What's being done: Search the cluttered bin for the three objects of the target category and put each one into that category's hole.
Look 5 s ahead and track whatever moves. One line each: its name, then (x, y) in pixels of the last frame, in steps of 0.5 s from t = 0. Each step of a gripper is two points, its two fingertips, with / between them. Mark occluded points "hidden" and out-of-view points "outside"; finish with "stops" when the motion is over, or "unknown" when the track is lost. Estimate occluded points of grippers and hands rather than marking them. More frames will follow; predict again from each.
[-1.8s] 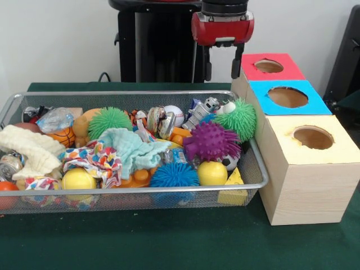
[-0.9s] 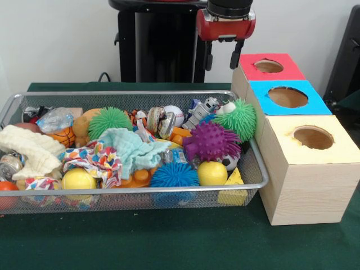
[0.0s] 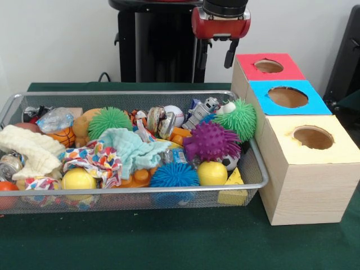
gripper: (223, 68)/(204, 69) (222, 69)/(203, 70) (206, 71)/(187, 71) (160, 81)/(140, 80) (149, 88)/(130, 86) (153, 95)/(134, 94) (153, 101)/(134, 100) (144, 113)/(124, 112) (135, 123)/(115, 121) (133, 122)/(114, 119) (140, 116)/(121, 114)

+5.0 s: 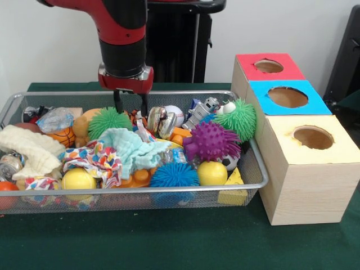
orange striped plush tiger: (137, 119) (137, 119) (136, 118) (134, 118) (136, 118) (138, 117) (140, 116) (140, 116) (140, 116) (141, 116) (143, 115)
gripper: (138, 117)/(119, 115) (142, 119)/(125, 117) (143, 126)/(125, 124) (138, 127)/(127, 125) (133, 135)/(133, 135) (139, 127)/(139, 127) (151, 98)/(151, 98) (141, 95)/(141, 95) (130, 103)/(130, 103) (126, 117)/(126, 117) (124, 120)/(124, 120)

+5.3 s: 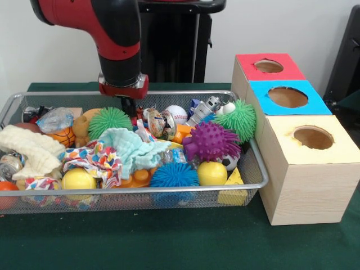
orange striped plush tiger: (145, 115) (145, 114) (144, 114) (146, 116) (146, 119) (145, 120) (146, 119) (156, 109) (156, 104) (154, 104) (158, 100)
crushed silver can: (161, 124) (161, 124) (161, 124) (160, 125) (159, 125) (159, 125) (159, 125) (159, 124) (164, 126) (170, 132) (170, 132)
white baseball: (175, 116) (176, 116) (177, 116) (178, 116) (178, 116) (178, 116) (178, 116) (183, 115) (179, 116) (176, 116) (172, 117)
orange toy block: (179, 133) (179, 133) (179, 133) (179, 133) (179, 133) (179, 133) (180, 133) (180, 131) (177, 128) (171, 127) (169, 128)
gripper: (128, 116)/(128, 116) (140, 113)/(126, 112) (146, 113)/(129, 112) (149, 120)/(132, 119) (148, 125)/(131, 125) (143, 127)/(141, 127) (144, 125)/(142, 125) (154, 110)/(152, 110) (151, 105)/(149, 105) (149, 105)/(148, 105) (153, 99)/(151, 99)

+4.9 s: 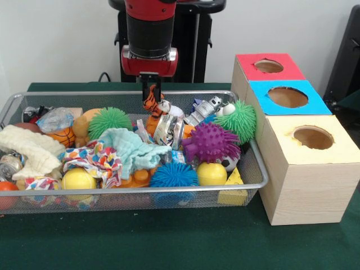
orange striped plush tiger: (156, 102) (167, 93) (181, 81) (204, 69) (223, 54) (233, 41) (234, 41) (244, 52) (254, 57) (267, 56) (276, 51)
gripper: (150, 104)/(148, 104) (156, 95)/(154, 95) (167, 84)/(165, 83) (188, 71)/(186, 71) (211, 58)/(209, 58) (226, 42)/(224, 42) (225, 37)/(223, 37) (235, 47)/(233, 47) (245, 58)/(243, 58) (254, 56)/(253, 56) (270, 49)/(268, 49)

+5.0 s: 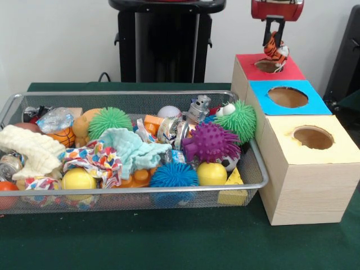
orange striped plush tiger: (276, 51) (267, 60) (265, 62) (266, 63) (268, 64) hidden hidden hidden hidden hidden hidden
gripper: (269, 48)/(268, 48) (256, 61)/(254, 61) (256, 64)/(255, 63) (257, 65)/(255, 64) (261, 73)/(259, 73) (259, 92)/(256, 91) (266, 94)/(253, 91) (266, 94)/(253, 91) (266, 94)/(253, 91) (273, 90)/(260, 89) (277, 82)/(264, 85)

